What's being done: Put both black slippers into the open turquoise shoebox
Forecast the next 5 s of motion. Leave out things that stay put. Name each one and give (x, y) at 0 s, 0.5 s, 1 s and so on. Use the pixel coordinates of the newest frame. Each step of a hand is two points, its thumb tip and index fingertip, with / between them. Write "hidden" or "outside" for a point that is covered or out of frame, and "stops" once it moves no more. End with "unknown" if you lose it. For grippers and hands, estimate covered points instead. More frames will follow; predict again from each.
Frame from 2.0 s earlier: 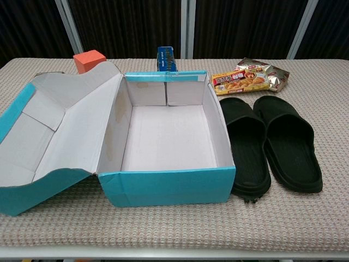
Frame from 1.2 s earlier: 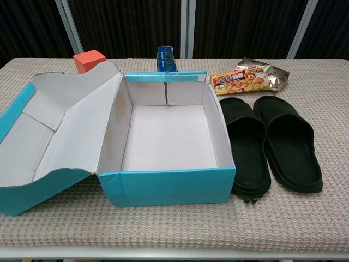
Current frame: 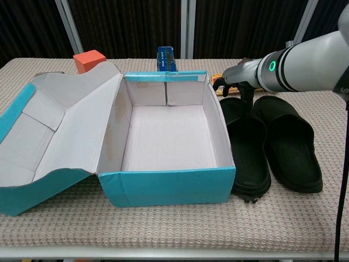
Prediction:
black slipper: (245, 146) (245, 146) (245, 146) (246, 145) (249, 128) (254, 85) (222, 49) (163, 67) (131, 85) (117, 102) (119, 109)
five-fingered robot hand: (246, 119)/(214, 89) (247, 121)/(219, 92) (247, 119)/(222, 100) (246, 115)/(224, 97) (257, 97)/(232, 77) (275, 48)/(244, 25) (250, 14)/(221, 1) (196, 46)/(172, 11) (166, 67)/(143, 30) (150, 85)/(131, 51) (151, 97)/(133, 66)

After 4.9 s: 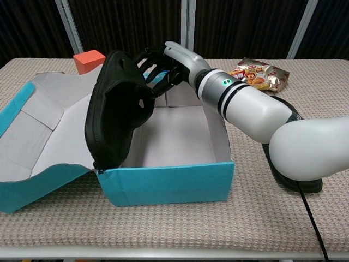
black slipper: (117, 108) (128, 114) (133, 128) (139, 129) (141, 132) stops
five-fingered robot hand: (149, 96)/(131, 64) (159, 105)/(140, 75) (160, 114)/(139, 85) (162, 116)/(142, 86) (165, 125)/(142, 84) (164, 111)/(147, 70) (207, 46)/(190, 9) (293, 77)/(268, 38) (303, 93)/(269, 53) (304, 113)/(267, 75) (294, 124)/(254, 93)

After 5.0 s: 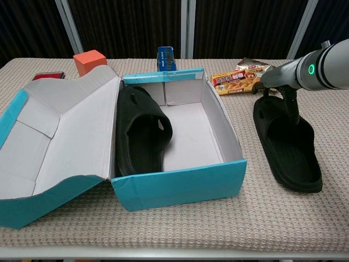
black slipper: (288, 144) (288, 144) (288, 144) (289, 145) (292, 145) (286, 139) (275, 109) (248, 84) (209, 94) (191, 101) (190, 110)
five-fingered robot hand: (294, 124)/(254, 93) (293, 124)/(254, 94) (291, 123)/(254, 96) (287, 121)/(256, 101) (285, 117)/(258, 102) (284, 111)/(257, 95) (281, 74)/(249, 57) (260, 48)/(227, 25) (225, 61)/(196, 35) (203, 67)/(179, 47) (201, 80)/(179, 61)

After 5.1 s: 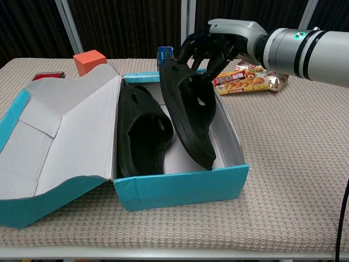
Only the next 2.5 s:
black slipper: (190, 111) (191, 118) (193, 125) (193, 130) stops
five-fingered robot hand: (201, 83)/(179, 64) (200, 95)/(178, 76) (202, 107)/(178, 87) (206, 109)/(179, 93) (200, 108)/(171, 62) (189, 84)/(164, 27)

